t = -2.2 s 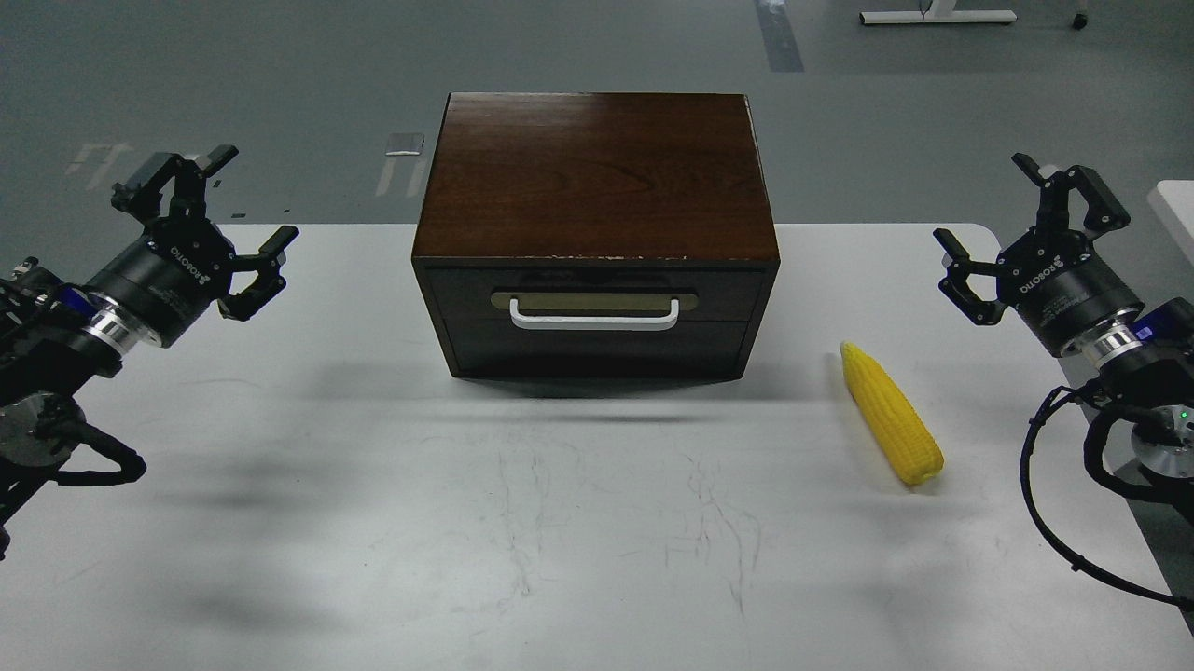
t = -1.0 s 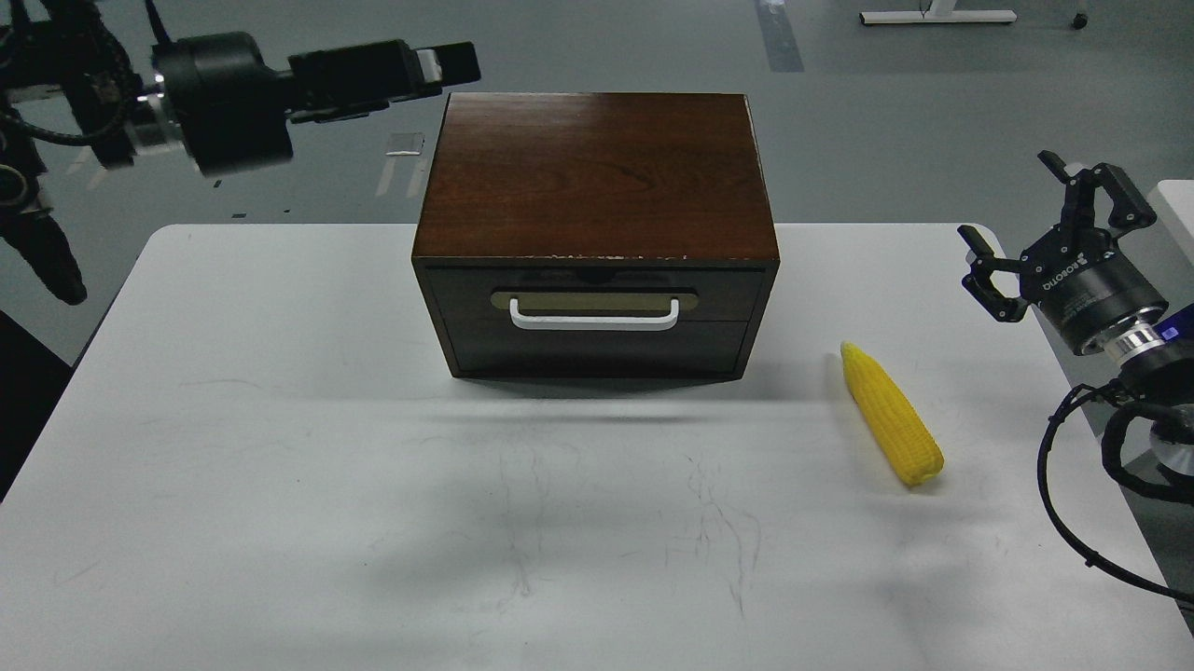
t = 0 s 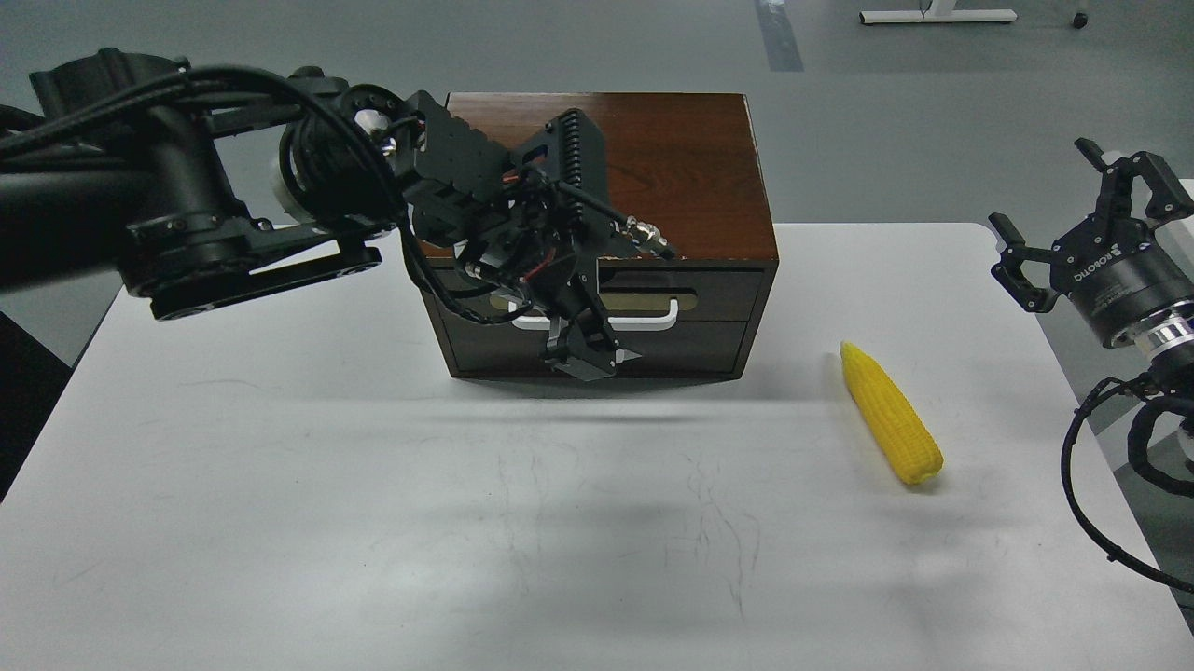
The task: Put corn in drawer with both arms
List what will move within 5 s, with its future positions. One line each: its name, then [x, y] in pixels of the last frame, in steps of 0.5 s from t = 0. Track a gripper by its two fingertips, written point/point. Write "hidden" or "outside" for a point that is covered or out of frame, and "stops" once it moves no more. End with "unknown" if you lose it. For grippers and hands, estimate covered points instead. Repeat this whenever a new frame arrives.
wooden drawer with white handle: [595, 295] [595, 295] [595, 295] [595, 295] [595, 295] [595, 295] [595, 296] [595, 310] [595, 324] [595, 337] [595, 339]
robot's left gripper: [630, 347]/[624, 255] [616, 361]/[615, 273] [606, 373]/[605, 288] [602, 385]/[602, 302] [598, 384]/[597, 302] [590, 392]/[591, 310] [593, 411]/[596, 329] [607, 460]/[619, 374] [609, 492]/[627, 404] [605, 486]/[624, 397] [618, 431]/[634, 330]

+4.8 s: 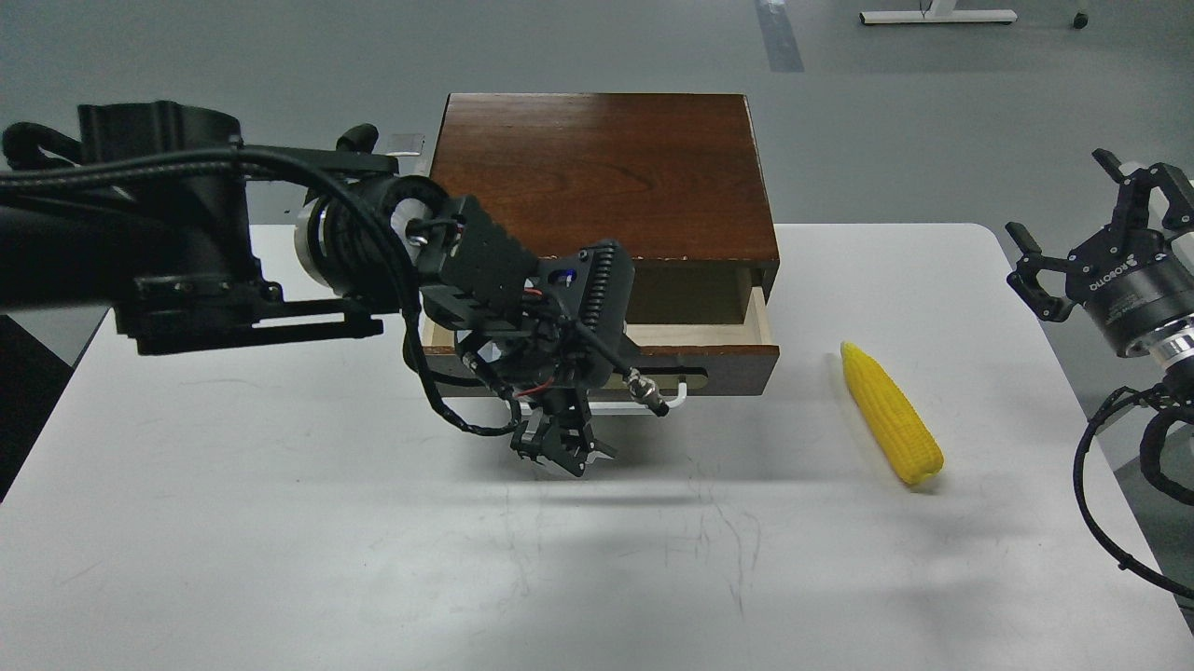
yellow corn cob: [894, 416] [894, 416] [894, 416] [894, 416] [894, 416] [879, 421] [888, 325] [897, 228] [735, 161] [630, 236] [598, 273]
robot's left gripper: [604, 441]/[623, 347] [730, 329]/[712, 213] outside/[564, 65] [348, 9]/[385, 95] [352, 25]/[389, 109] [348, 21]/[385, 106] [348, 18]/[385, 103] [351, 16]/[388, 102] [351, 10]/[388, 97] [339, 5]/[376, 92] [336, 3]/[374, 91]
robot's right gripper: [1103, 156]/[1019, 223] [1135, 150]/[1049, 219] [1138, 148]/[1074, 226] [1020, 225]/[1033, 279] [922, 358]/[977, 363] [844, 416]/[893, 416] [865, 440]/[865, 440] [876, 249]/[876, 249] [713, 201]/[713, 201] [604, 267]/[604, 267] [614, 307]/[615, 279]

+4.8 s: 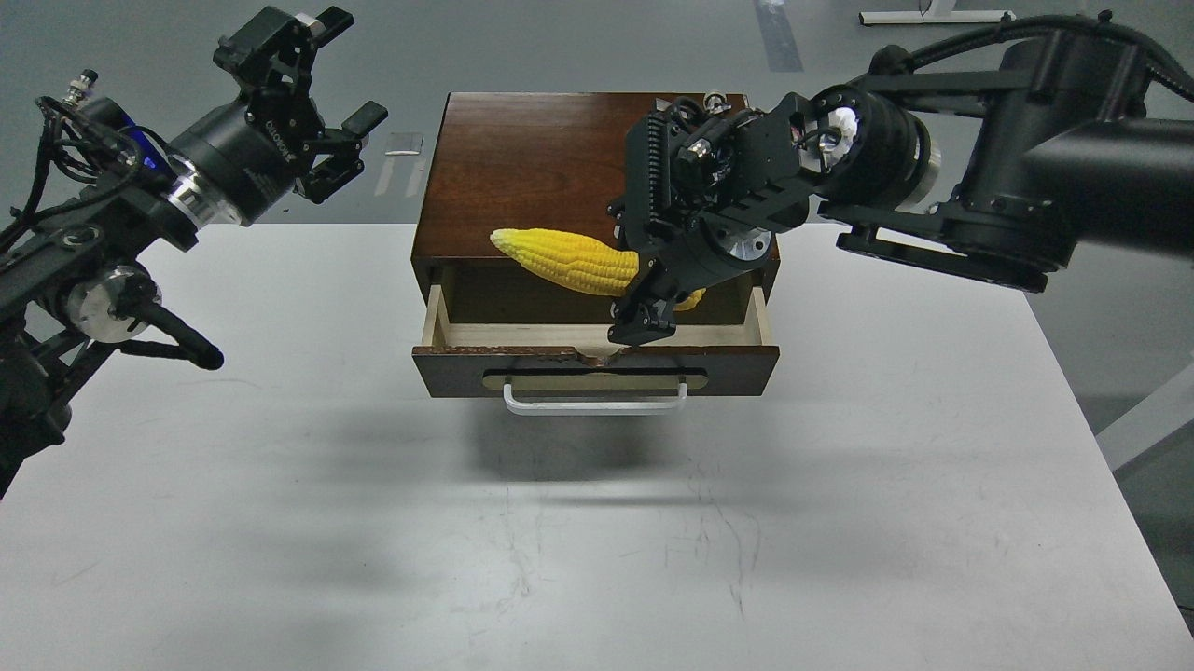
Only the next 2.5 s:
yellow corn cob: [599, 268] [598, 279] [595, 288] [591, 293] [605, 289] [619, 286]
robot's right gripper: [610, 296]/[610, 288] [621, 316]/[622, 276] [620, 320]/[621, 277] [621, 327]/[623, 275] [617, 335]/[620, 275] [602, 258]/[633, 183]

